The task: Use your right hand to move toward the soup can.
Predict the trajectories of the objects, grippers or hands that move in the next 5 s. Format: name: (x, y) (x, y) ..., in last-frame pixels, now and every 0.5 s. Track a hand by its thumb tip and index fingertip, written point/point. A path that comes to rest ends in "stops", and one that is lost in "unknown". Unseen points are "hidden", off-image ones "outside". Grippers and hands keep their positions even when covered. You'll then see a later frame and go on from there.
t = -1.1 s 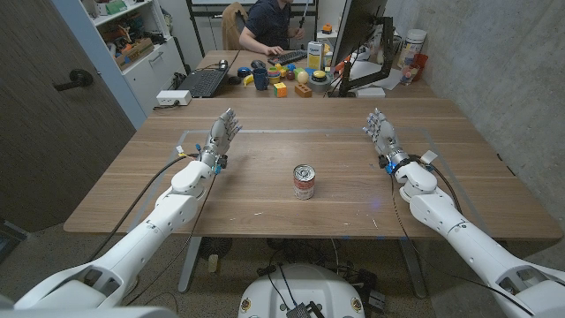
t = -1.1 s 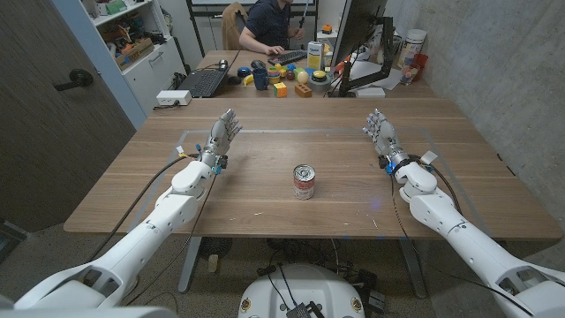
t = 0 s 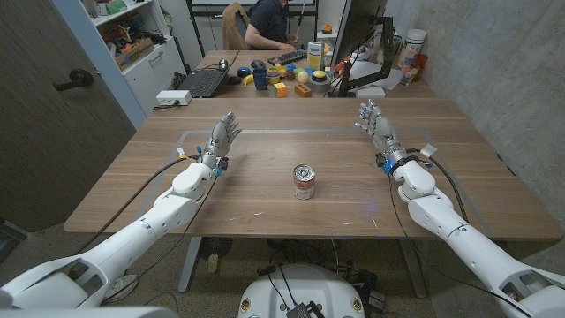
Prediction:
right robot hand: (362, 117)/(369, 100) (347, 117)/(351, 95) (337, 111)/(337, 90) (320, 111)/(320, 92) (303, 122)/(305, 99) (292, 140)/(294, 111) (285, 158)/(283, 124) (284, 170)/(280, 137) (283, 180)/(277, 149) (279, 188)/(272, 158) (279, 190)/(271, 160)

